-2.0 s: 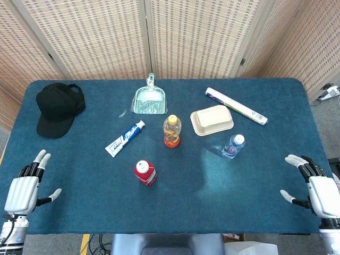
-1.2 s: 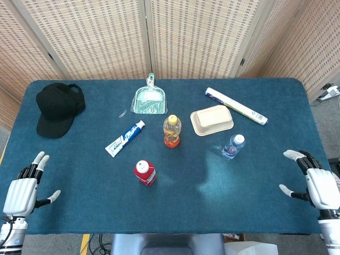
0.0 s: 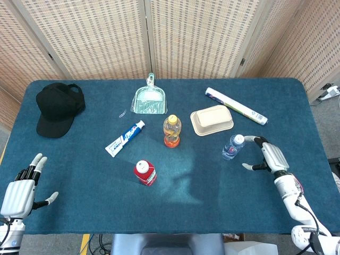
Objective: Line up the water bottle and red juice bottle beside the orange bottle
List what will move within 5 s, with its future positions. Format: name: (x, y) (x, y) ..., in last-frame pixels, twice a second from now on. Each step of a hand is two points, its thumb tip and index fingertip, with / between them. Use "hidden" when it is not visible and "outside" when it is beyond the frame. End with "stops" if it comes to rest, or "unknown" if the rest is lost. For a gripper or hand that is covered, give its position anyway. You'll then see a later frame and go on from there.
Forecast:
clear water bottle: (233, 147) (232, 147) (227, 144) (210, 136) (200, 135) (195, 133) (192, 133) stops
left robot hand: (58, 192)/(47, 157) (57, 193)/(46, 158) (57, 193)/(46, 158) (56, 194)/(45, 159) (56, 194)/(45, 159) (57, 194)/(46, 159) (58, 194)/(47, 159) (58, 194)/(48, 159) (59, 192)/(48, 156) (69, 186)/(62, 151) (93, 185)/(94, 149)
right robot hand: (242, 164)/(244, 138) (230, 156)/(234, 136) (222, 151)/(226, 133) (206, 143)/(210, 125) (196, 142)/(199, 124) (191, 141)/(192, 124) (189, 141)/(189, 123) (189, 142)/(189, 118) (194, 142)/(193, 116) (222, 147)/(221, 118) (250, 156)/(252, 125)

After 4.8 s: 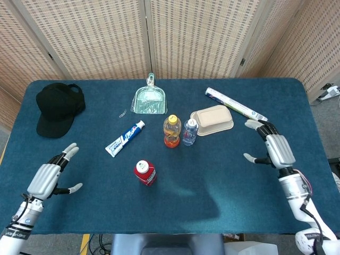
red juice bottle: (146, 173) (146, 173) (146, 173) (146, 173) (145, 174) (142, 171) (136, 158) (140, 146) (144, 140) (145, 137) (144, 137)
left robot hand: (82, 184)/(79, 148) (111, 186)/(116, 150) (130, 187)/(140, 153) (140, 186)/(150, 155) (146, 185)/(156, 158) (146, 180)/(153, 158) (142, 165)/(146, 144) (147, 152)/(149, 131) (151, 146)/(152, 125) (154, 143)/(154, 122) (151, 142)/(150, 114)
right robot hand: (244, 154)/(245, 124) (259, 158)/(262, 127) (266, 161)/(270, 129) (268, 161)/(273, 130) (271, 161)/(277, 129) (272, 161)/(278, 129) (271, 160)/(278, 129) (273, 160)/(280, 129) (275, 161)/(283, 129) (278, 162)/(285, 130) (279, 163)/(286, 131)

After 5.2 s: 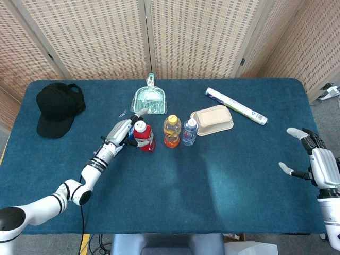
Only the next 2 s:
left robot hand: (149, 142)/(148, 109) (128, 145)/(126, 112) (99, 152)/(93, 118) (73, 161)/(63, 128) (58, 174)/(44, 142)
right robot hand: (279, 163)/(287, 131) (284, 163)/(292, 131) (286, 164)/(294, 132) (288, 169)/(294, 137) (284, 178)/(290, 147)

